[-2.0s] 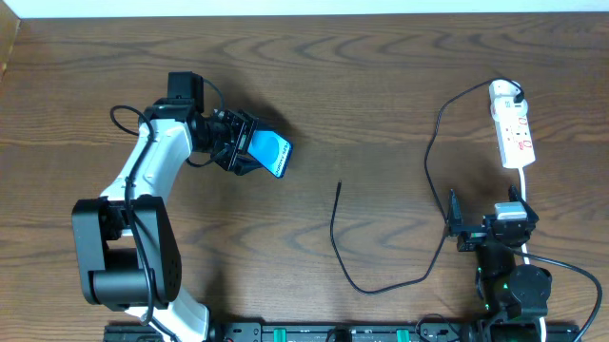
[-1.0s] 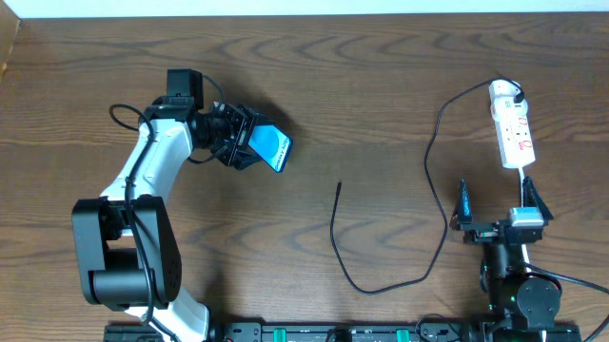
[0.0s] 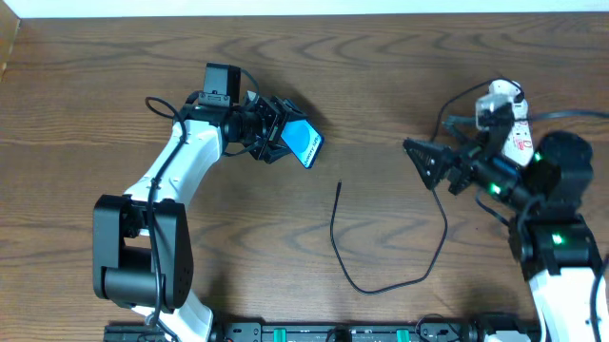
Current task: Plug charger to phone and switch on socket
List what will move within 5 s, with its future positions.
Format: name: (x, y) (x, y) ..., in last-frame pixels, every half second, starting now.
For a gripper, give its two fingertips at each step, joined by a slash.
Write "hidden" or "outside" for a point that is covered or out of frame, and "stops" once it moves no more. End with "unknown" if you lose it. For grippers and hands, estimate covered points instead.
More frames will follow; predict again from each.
blue-screen smartphone: (294, 138) (305, 141) (317, 142) (331, 143) (342, 149) (350, 152) (357, 156) (360, 158) stops
robot's left gripper: (290, 144)/(303, 118) (291, 145)/(305, 119) (308, 148)/(325, 123) (319, 147)/(333, 120) (336, 157)/(351, 130) (342, 161)/(356, 133) (350, 167)/(364, 138) stops
robot's right gripper: (405, 143)/(440, 122) (369, 147)/(394, 141) (351, 154)/(379, 153) (348, 152)/(379, 153) (348, 152)/(379, 153) (351, 154)/(383, 156) (348, 157)/(377, 158) (353, 156)/(374, 158) (353, 158)/(374, 159) (356, 160)/(373, 161) (358, 161)/(371, 161)

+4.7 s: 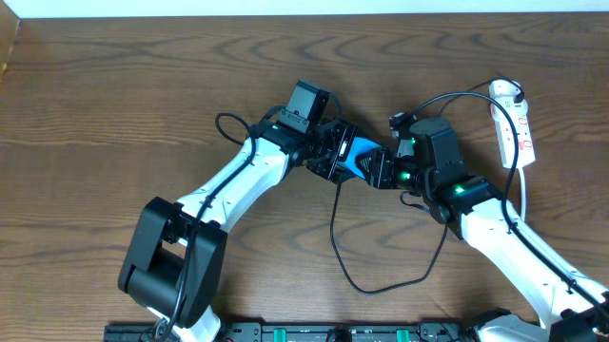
blue-screen smartphone: (364, 159) (364, 159) (364, 159) (364, 159) (368, 163) (385, 149) (396, 124) (386, 109) (374, 107) (366, 110) (363, 112)
robot's left gripper: (354, 169)/(366, 139) (354, 169)/(366, 139) (354, 169)/(366, 139) (354, 169)/(366, 139) (358, 160)/(365, 142) (353, 169)/(372, 132) (359, 151)/(380, 117) (347, 129)/(362, 93) (346, 117)/(355, 78) (346, 115)/(354, 80) (350, 94)/(351, 92)
robot's right gripper: (357, 160)/(372, 161) (359, 161)/(371, 161) (361, 161)/(368, 161) (365, 161)/(366, 161) (370, 165)/(370, 165) (391, 152)/(391, 152) (399, 128)/(399, 128) (394, 113)/(394, 113) (380, 108)/(380, 108) (368, 113)/(368, 113) (368, 114)/(368, 114)

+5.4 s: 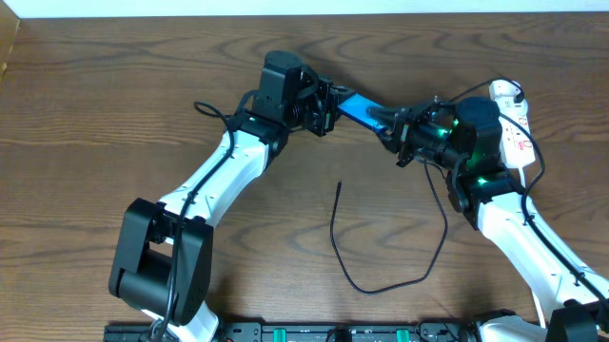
blue-screen smartphone: (363, 111) (358, 106) (312, 100) (288, 112) (276, 111) (269, 111) stops
robot's left gripper: (350, 94)/(351, 93) (341, 90)/(341, 89) (304, 81)/(305, 79) (294, 86)/(295, 85) (282, 84)/(282, 84) (274, 83)/(275, 82) stops
robot's right gripper: (367, 110)/(366, 117) (368, 91)/(363, 133) (362, 102)/(369, 134) (362, 137)/(381, 166) (370, 151)/(395, 180) (359, 157)/(388, 182) (363, 160)/(396, 185) (364, 150)/(403, 174) (335, 168)/(376, 182) (330, 179)/(369, 190) (330, 181)/(369, 188)

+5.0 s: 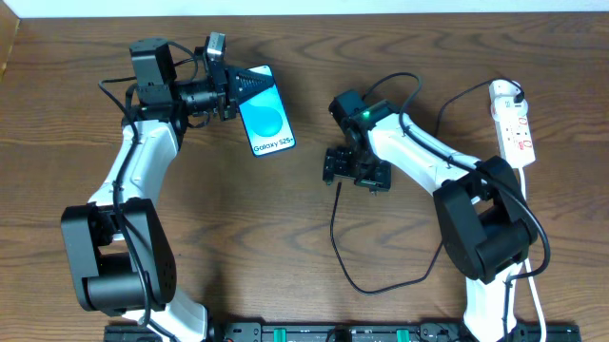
blue-screen smartphone: (265, 111) (265, 111) (265, 111) (265, 111) (265, 111) (265, 111) (265, 111) (265, 111) (263, 103) (262, 89) (257, 72)
black charger cable: (425, 194) (425, 194) (425, 194) (425, 194) (425, 194) (425, 194) (425, 194) (425, 193) (410, 185) (400, 179) (394, 173)
robot's left gripper: (271, 83)/(271, 82) (271, 83)/(271, 82) (271, 83)/(271, 82) (271, 83)/(271, 82) (271, 83)/(271, 82) (271, 83)/(271, 82) (271, 83)/(271, 82) (271, 83)/(271, 82) (270, 82)/(271, 81) (266, 55)/(266, 54) (259, 35)/(259, 34)
robot's right gripper: (330, 181)/(369, 188) (322, 181)/(360, 185) (321, 188)/(358, 190) (322, 189)/(356, 191) (321, 193)/(347, 195) (327, 193)/(341, 194) (334, 194)/(335, 195) (342, 191)/(342, 191) (318, 167)/(318, 167) (297, 151)/(297, 151) (294, 143)/(294, 143)

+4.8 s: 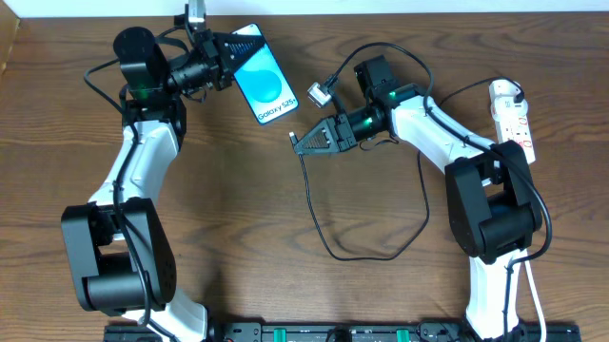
blue-screen smartphone: (261, 75) (250, 68) (233, 69) (225, 69) (231, 71) (238, 72) (240, 72) (242, 73) (245, 74) (245, 78) (247, 82)
black charger cable: (398, 177) (389, 166) (381, 164) stops
robot's left gripper: (262, 43)/(262, 42) (253, 36)/(253, 35) (243, 37)/(243, 37) (220, 34)/(221, 34) (231, 39)/(232, 39) (240, 40)/(241, 40) (244, 40)/(244, 40) (249, 41)/(250, 41) (250, 42)/(250, 42) (250, 41)/(250, 41) (259, 52)/(259, 52)
robot's right gripper: (296, 149)/(296, 149) (287, 129)/(287, 129) (267, 135)/(267, 135) (268, 134)/(268, 134) (268, 133)/(268, 133) (268, 134)/(268, 134) (268, 134)/(268, 134) (268, 134)/(268, 134) (267, 134)/(267, 134) (265, 132)/(265, 132) (268, 129)/(263, 124)

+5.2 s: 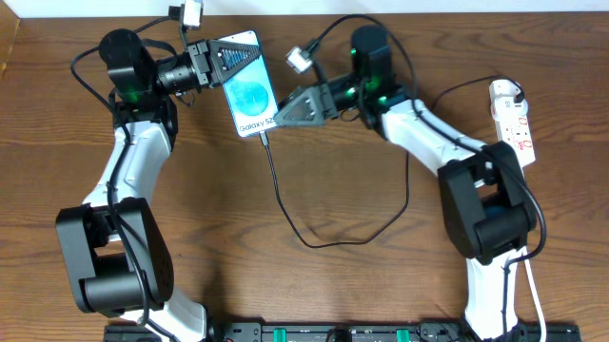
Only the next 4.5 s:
blue-screen smartphone: (247, 85) (248, 86) (248, 86) (256, 92) (289, 119) (319, 153) (330, 168) (327, 172) (324, 175) (322, 174)
black charger cable: (378, 169) (378, 170) (378, 170) (380, 172) (394, 185) (414, 201) (422, 208) stops
robot's left gripper: (258, 52)/(259, 52) (258, 54)/(258, 54) (258, 54)/(258, 54) (262, 58)/(262, 58) (301, 95)/(301, 95) (337, 140)/(338, 139) (332, 155)/(333, 155) (331, 157)/(340, 154) (323, 158)/(344, 150) (314, 156)/(342, 146)
robot's right gripper: (278, 119)/(274, 116) (311, 86)/(316, 100) (322, 117)/(344, 135) (351, 104)/(388, 118) (375, 100)/(419, 112) (377, 102)/(422, 113) (378, 106)/(423, 116) stops

